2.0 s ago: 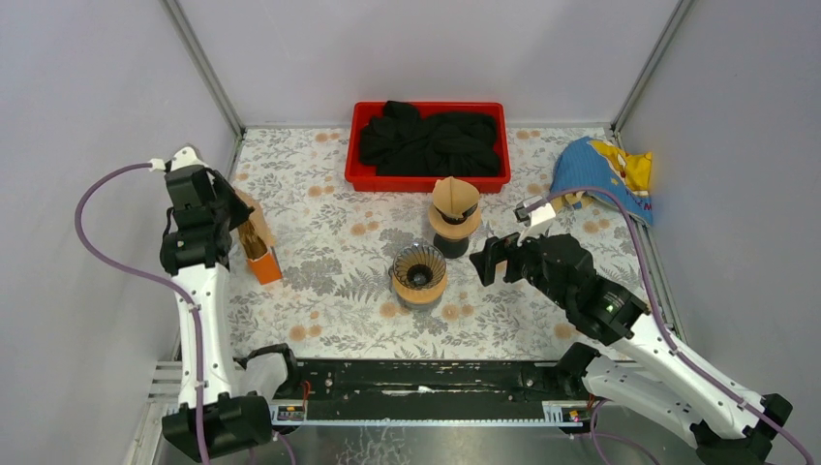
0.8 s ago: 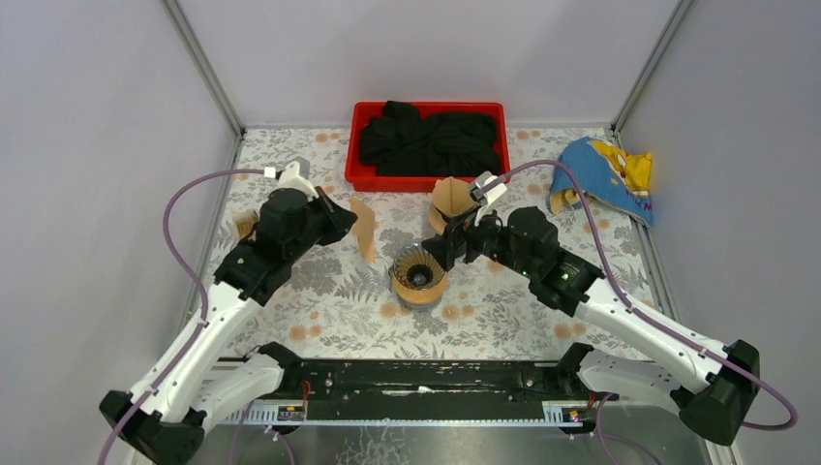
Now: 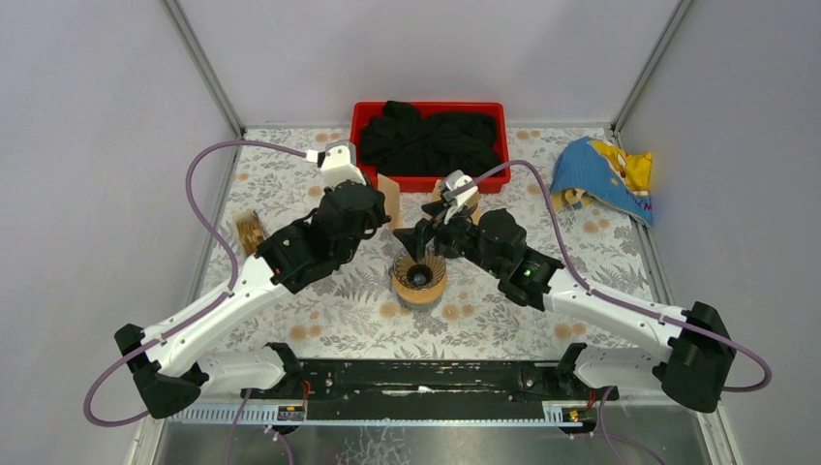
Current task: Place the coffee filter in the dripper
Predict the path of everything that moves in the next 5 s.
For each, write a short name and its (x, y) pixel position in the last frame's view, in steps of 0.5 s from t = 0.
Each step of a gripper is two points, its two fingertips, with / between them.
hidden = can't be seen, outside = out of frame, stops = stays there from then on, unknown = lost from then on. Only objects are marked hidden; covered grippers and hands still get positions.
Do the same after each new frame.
brown paper coffee filter: (387, 202) (384, 199) (386, 199) (386, 201) (386, 204) (387, 206) (390, 203) (395, 198) (401, 194) (405, 203) (409, 214)
robot's left gripper: (381, 194)/(381, 194) (379, 193)/(379, 193) (379, 193)/(379, 193) (380, 194)/(380, 194) (383, 195)/(383, 195) (383, 196)/(383, 196) (386, 197)/(386, 197) (373, 198)/(392, 195) (364, 204)/(401, 199) (373, 208)/(411, 204) (371, 213)/(401, 209)
robot's right gripper: (394, 230)/(422, 207) (388, 227)/(415, 205) (388, 221)/(415, 202) (393, 214)/(420, 198) (388, 212)/(416, 196) (392, 205)/(419, 192) (391, 207)/(411, 196) (401, 201)/(401, 201) (408, 200)/(408, 200) (413, 209)/(413, 209) (414, 213)/(414, 213)

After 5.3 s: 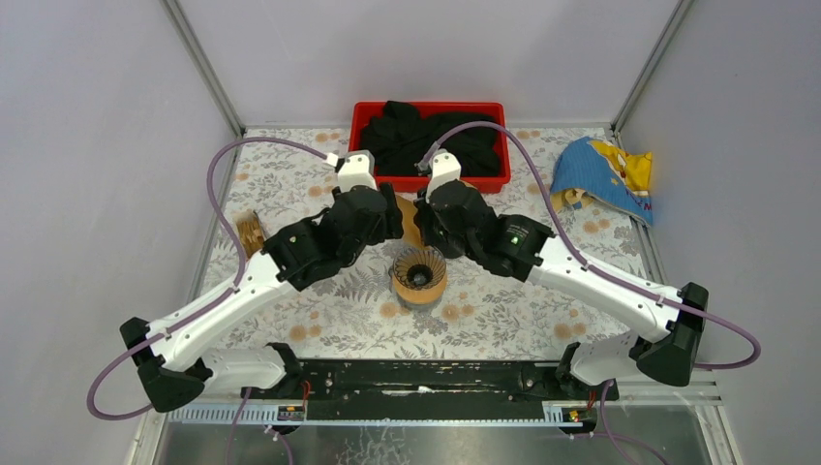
brown paper coffee filter: (410, 221) (418, 244) (421, 257) (420, 260) stops
robot's left gripper: (374, 215)/(401, 213) (384, 229)/(409, 230) (388, 244)/(412, 246) (387, 252)/(410, 254) (386, 254)/(409, 257) (386, 256)/(410, 258) (385, 256)/(409, 260) (382, 259)/(407, 263) (383, 263)/(408, 268) (382, 262)/(408, 267) (383, 255)/(409, 262)
robot's right gripper: (417, 219)/(417, 219) (429, 243)/(429, 243) (433, 262)/(433, 262) (429, 271)/(435, 268) (429, 263)/(444, 257) (430, 261)/(452, 252) (438, 260)/(461, 252) (436, 262)/(461, 254) (433, 268)/(460, 259) (431, 270)/(458, 262) (428, 276)/(457, 268)

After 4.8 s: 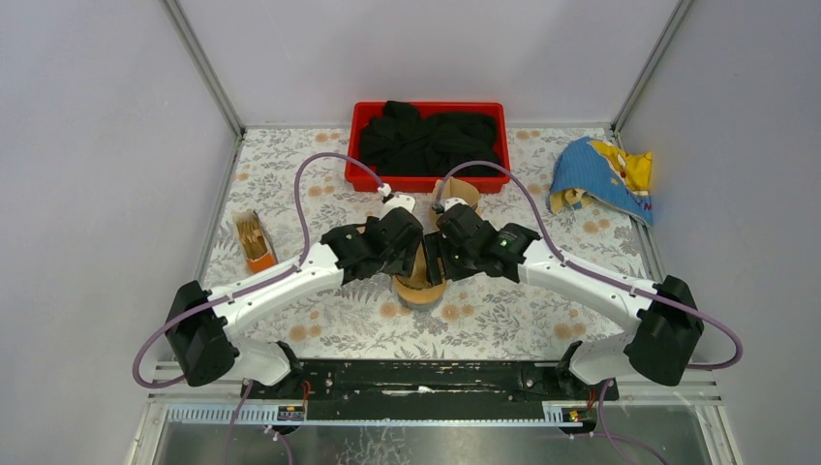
robot's right gripper: (428, 277)/(456, 269) (425, 266)/(456, 255) (425, 268)/(456, 257) (429, 276)/(460, 266) (423, 270)/(455, 259) (422, 280)/(454, 269) (422, 280)/(454, 268) (423, 267)/(457, 256) (421, 254)/(455, 245) (425, 265)/(459, 257) (426, 271)/(460, 261)

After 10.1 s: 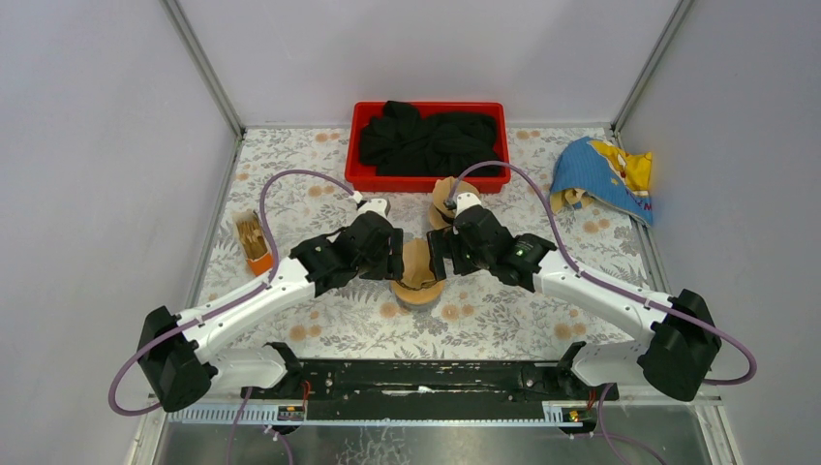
robot's left gripper: (375, 264)/(404, 267) (374, 263)/(403, 265) (374, 264)/(404, 266) (373, 261)/(406, 264) (376, 254)/(410, 256) (373, 253)/(407, 254) stops
robot's right gripper: (431, 266)/(466, 255) (432, 267)/(466, 255) (426, 265)/(459, 253) (424, 264)/(456, 252) (421, 268)/(453, 255) (424, 281)/(454, 266) (425, 282)/(455, 266) (423, 272)/(455, 258) (422, 267)/(454, 253) (425, 276)/(456, 261) (423, 276)/(455, 262)

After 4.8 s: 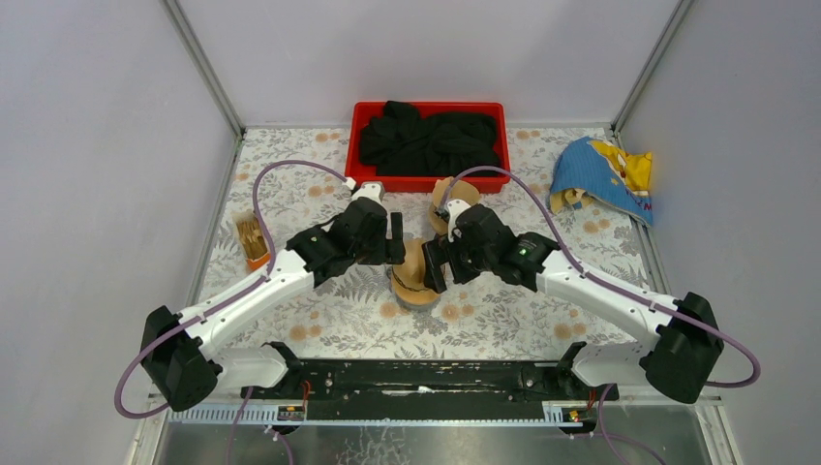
robot's left gripper: (371, 249)/(405, 249) (372, 250)/(406, 251) (373, 250)/(406, 251) (373, 250)/(406, 251) (373, 251)/(406, 252) (373, 251)/(406, 252) (373, 251)/(406, 252) (373, 248)/(407, 249) (374, 248)/(409, 250) (346, 226)/(382, 223) (288, 204)/(326, 196)
robot's right gripper: (425, 282)/(456, 267) (419, 265)/(451, 253) (420, 273)/(453, 259) (424, 278)/(455, 263) (419, 273)/(451, 258) (423, 279)/(454, 264) (422, 271)/(453, 256) (421, 260)/(454, 246) (423, 257)/(456, 243) (454, 232)/(492, 220) (532, 213)/(578, 213)

